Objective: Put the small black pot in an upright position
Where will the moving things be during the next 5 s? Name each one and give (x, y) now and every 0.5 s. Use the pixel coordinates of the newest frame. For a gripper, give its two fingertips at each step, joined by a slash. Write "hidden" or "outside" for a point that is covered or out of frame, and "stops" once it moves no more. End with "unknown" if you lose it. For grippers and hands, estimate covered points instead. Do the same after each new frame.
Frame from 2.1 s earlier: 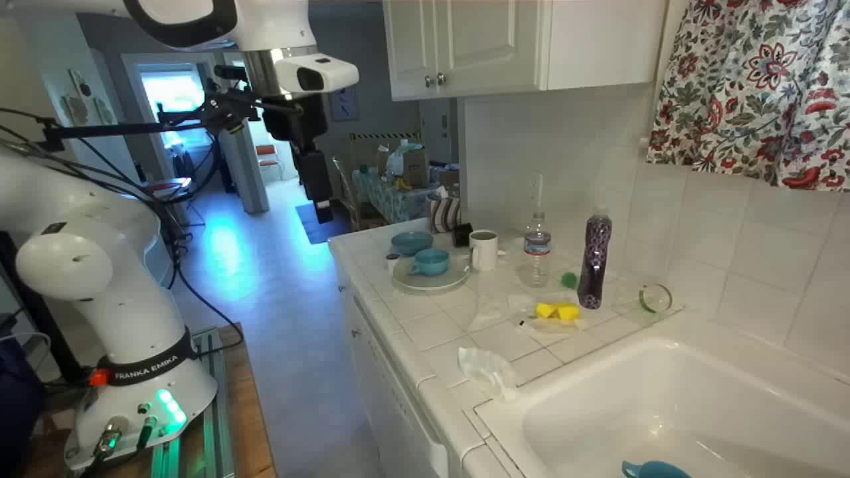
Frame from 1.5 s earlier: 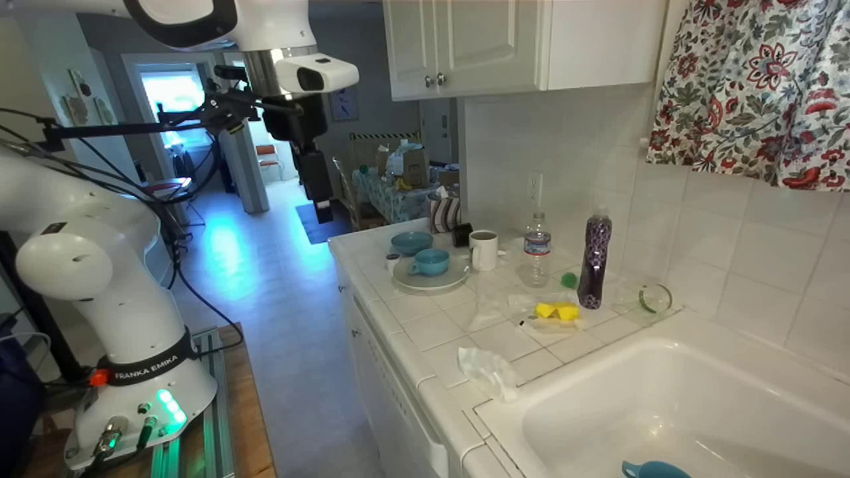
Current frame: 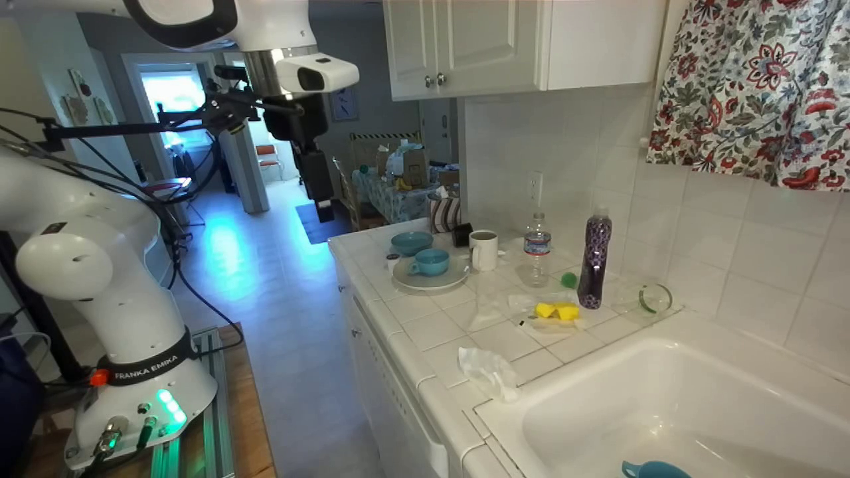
gripper: (328, 221)/(317, 200) (357, 215)/(340, 194) (395, 203)/(374, 184) (415, 205)/(393, 186) (429, 203)/(407, 185) (432, 201)/(411, 184) (447, 202)/(427, 185) (469, 209)/(449, 193) (480, 215)/(459, 199) stops

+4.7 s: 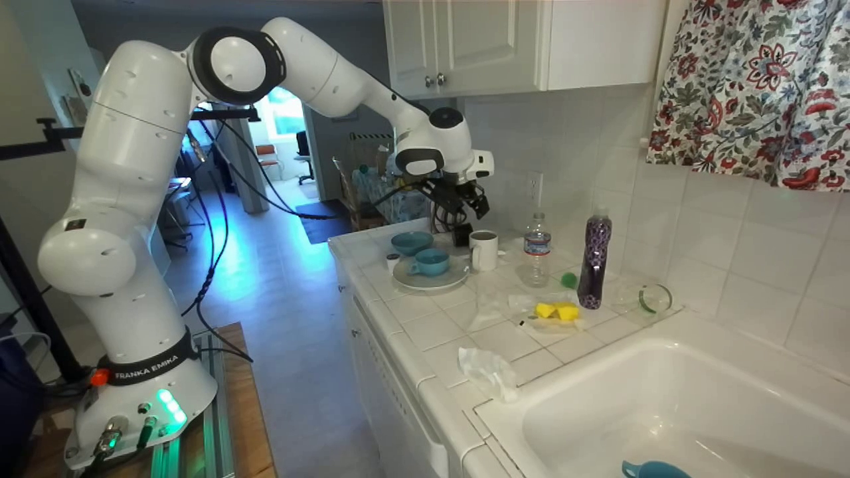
gripper: (480, 217)/(459, 203) (482, 219)/(459, 206) (484, 217)/(461, 206) (481, 224)/(458, 213) (478, 228)/(454, 217) (482, 227)/(458, 217) (475, 230)/(451, 220) (478, 231)/(453, 222) (479, 228)/(454, 220) (473, 229)/(448, 223) (467, 235)/(443, 230)

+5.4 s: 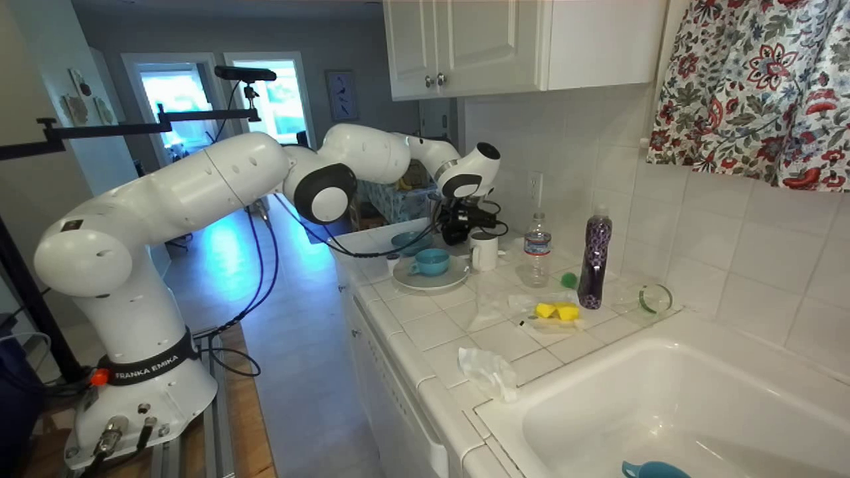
gripper: (468, 233)/(443, 230) (474, 230)/(450, 232) (470, 234)/(446, 237) (465, 240)/(443, 244) (471, 243)/(449, 247) (472, 236)/(450, 241) (473, 229)/(449, 234) (468, 230)/(445, 234) (465, 226)/(442, 228) (463, 224)/(442, 224) (464, 218)/(440, 216)

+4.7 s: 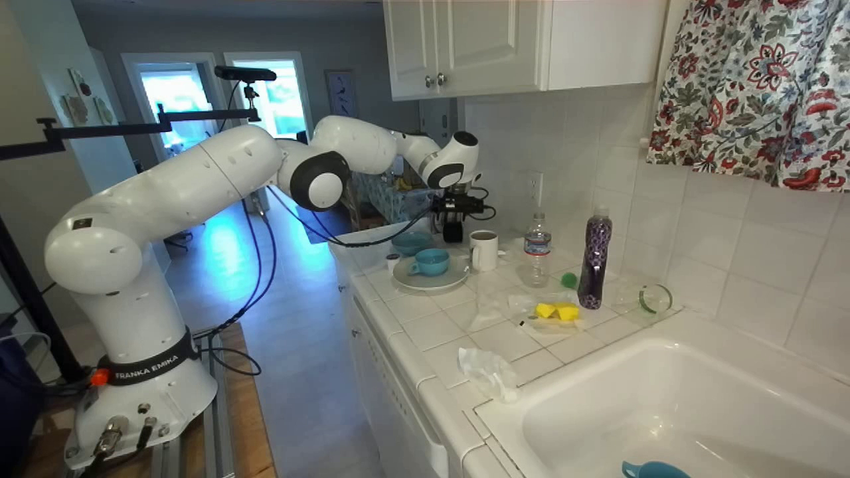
small black pot: (453, 232) (453, 232) (453, 232) (453, 232) (453, 232) (453, 232) (454, 232) (457, 232) (467, 231) (478, 229) (485, 229)
gripper: (463, 220)/(440, 220) (466, 219)/(442, 217) (465, 227)/(445, 222) (464, 230)/(443, 225) (463, 233)/(441, 230) (458, 236)/(442, 236) (450, 238)/(448, 238) (453, 237)/(452, 238) (462, 235)/(461, 236) (473, 233)/(472, 233) (483, 235)/(482, 236)

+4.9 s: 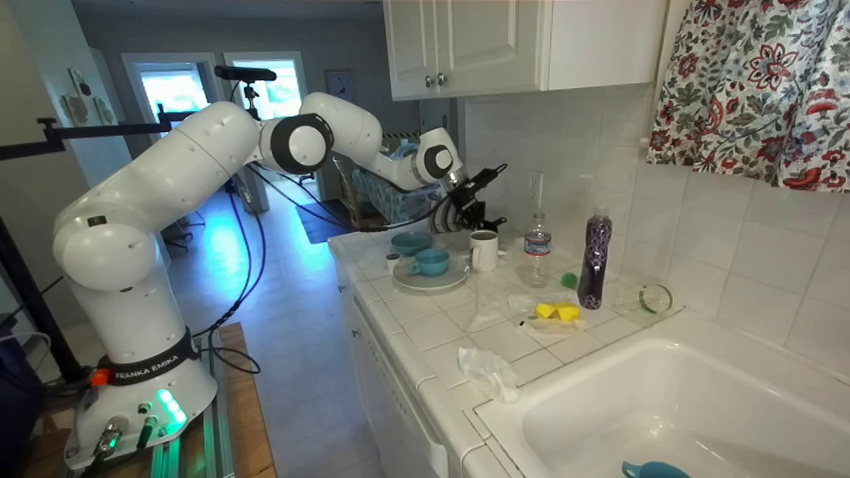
small black pot: (486, 228) (480, 231) (473, 238) stops
gripper: (483, 235)/(482, 235) (479, 235)/(478, 236) (473, 236)/(472, 237) (475, 238)/(470, 242) (480, 224)/(470, 236) (475, 209)/(461, 225) (471, 202)/(453, 218) (453, 202)/(430, 213) (429, 199)/(402, 202) (409, 191)/(380, 188) (377, 181)/(351, 175)

